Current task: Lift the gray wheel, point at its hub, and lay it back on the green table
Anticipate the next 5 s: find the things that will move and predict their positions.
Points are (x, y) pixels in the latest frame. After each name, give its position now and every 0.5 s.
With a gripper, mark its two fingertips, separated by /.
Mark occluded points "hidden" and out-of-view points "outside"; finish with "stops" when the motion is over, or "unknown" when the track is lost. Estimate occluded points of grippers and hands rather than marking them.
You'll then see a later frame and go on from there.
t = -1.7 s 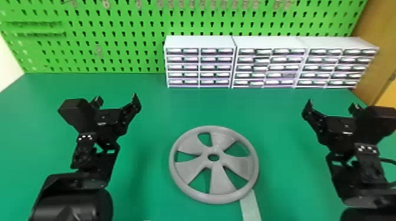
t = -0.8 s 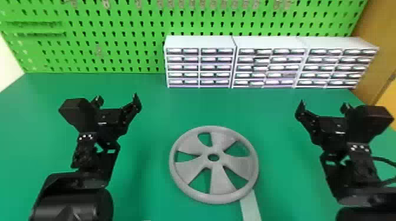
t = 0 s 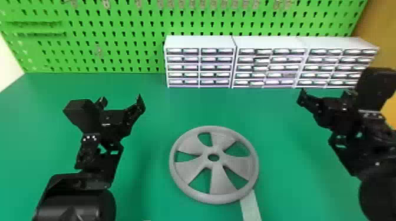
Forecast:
robot's right gripper: (305, 88)/(343, 91) (302, 85)/(341, 86) (295, 102)/(331, 101) (281, 104)/(312, 103) (267, 118)/(295, 117) (257, 133)/(284, 131) (252, 149)/(278, 146) (246, 147)/(271, 146) (242, 149)/(266, 147) (246, 151)/(259, 149) (252, 151)/(255, 150)

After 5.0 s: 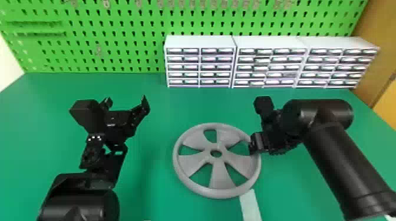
gray five-spoke wheel: (217, 159) (214, 138) (212, 118) (211, 96) (213, 74) (218, 64) (223, 63) (227, 59) (230, 53) (230, 50) (227, 52)
robot's left gripper: (114, 98)/(145, 96) (113, 98)/(145, 96) (113, 98)/(145, 97) (112, 99)/(144, 97) (113, 99)/(144, 97) (117, 100)/(149, 98) (124, 99)/(157, 99) (126, 82)/(162, 84) (126, 75)/(166, 78) (132, 70)/(168, 73) (156, 66)/(166, 67)
robot's right gripper: (251, 151)/(254, 150) (247, 146)/(250, 146) (245, 117)/(248, 117) (251, 90)/(254, 90) (260, 67)/(264, 67) (267, 58)/(271, 57) (272, 58)/(276, 58) (276, 50)/(280, 50) (281, 44)/(286, 43) (279, 43)/(283, 42) (276, 44)/(280, 44)

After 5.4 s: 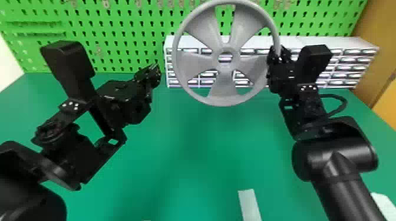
gray five-spoke wheel: (226, 53) (221, 56) (215, 59) (212, 62) (208, 61) (205, 61) (204, 61) (204, 61) (205, 61) (205, 60) (208, 60)
robot's left gripper: (161, 67)/(162, 67) (172, 77)/(172, 77) (195, 80)/(195, 80) (212, 76)/(212, 76) (221, 67)/(222, 68) (218, 69)/(218, 69) (209, 67)/(210, 68) stops
robot's right gripper: (274, 45)/(278, 45) (266, 46)/(270, 46) (263, 50)/(267, 49) (259, 51)/(263, 51) (255, 51)/(259, 51) (253, 51)/(257, 50) (252, 51)/(256, 50) (253, 52)/(257, 51) (253, 50)/(257, 50) stops

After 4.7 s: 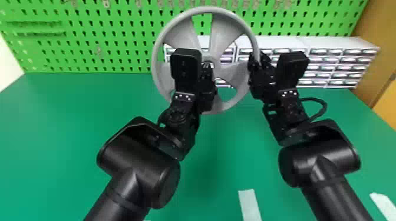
gray five-spoke wheel: (205, 60) (210, 60) (218, 58) (223, 58) (226, 59) (226, 60) (225, 64) (224, 79) (224, 96) (226, 106) (228, 108)
robot's left gripper: (209, 66)/(210, 66) (204, 67)/(205, 67) (182, 63)/(182, 63) (152, 73)/(152, 73) (133, 81)/(133, 81) (136, 81)/(137, 81) (138, 82)/(139, 82) (139, 81)/(140, 81) (143, 81)/(143, 81) stops
robot's right gripper: (253, 51)/(257, 50) (258, 51)/(262, 50) (266, 50)/(270, 50) (274, 51)/(278, 51) (274, 52)/(278, 52) (272, 53)/(276, 53) (271, 59)/(275, 59) (270, 75)/(273, 75) (267, 93)/(271, 93) (269, 104)/(272, 104) (271, 104)/(275, 104)

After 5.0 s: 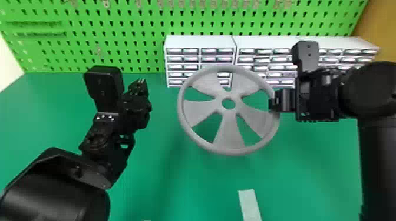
gray five-spoke wheel: (228, 108) (227, 114) (225, 130) (222, 140) (218, 150) (217, 157) (217, 161) stops
robot's right gripper: (271, 104)/(275, 104) (269, 110)/(273, 110) (264, 125)/(268, 125) (259, 134)/(262, 134) (255, 145)/(259, 145) (254, 152)/(257, 152) (254, 155)/(257, 155) (246, 155)/(261, 155) (241, 154)/(269, 154) (244, 145)/(272, 146) (249, 113)/(276, 116)

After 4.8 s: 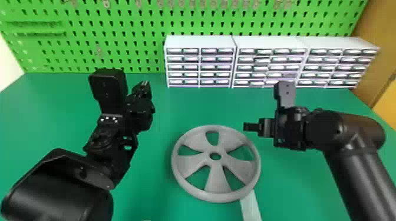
robot's left gripper: (149, 83)/(150, 83) (148, 83)/(148, 83) (144, 84)/(145, 84) (140, 86)/(140, 86) (133, 88)/(152, 88) (124, 92)/(163, 94) (124, 94)/(163, 96) (125, 91)/(164, 93) (119, 59)/(161, 60) outside outside
robot's right gripper: (246, 126)/(274, 129) (261, 90)/(291, 93) (279, 83)/(312, 85) (290, 88)/(326, 91) (287, 88)/(323, 90) (284, 88)/(320, 90) (283, 89)/(319, 90) (283, 87)/(319, 88) (287, 57)/(324, 58) outside outside

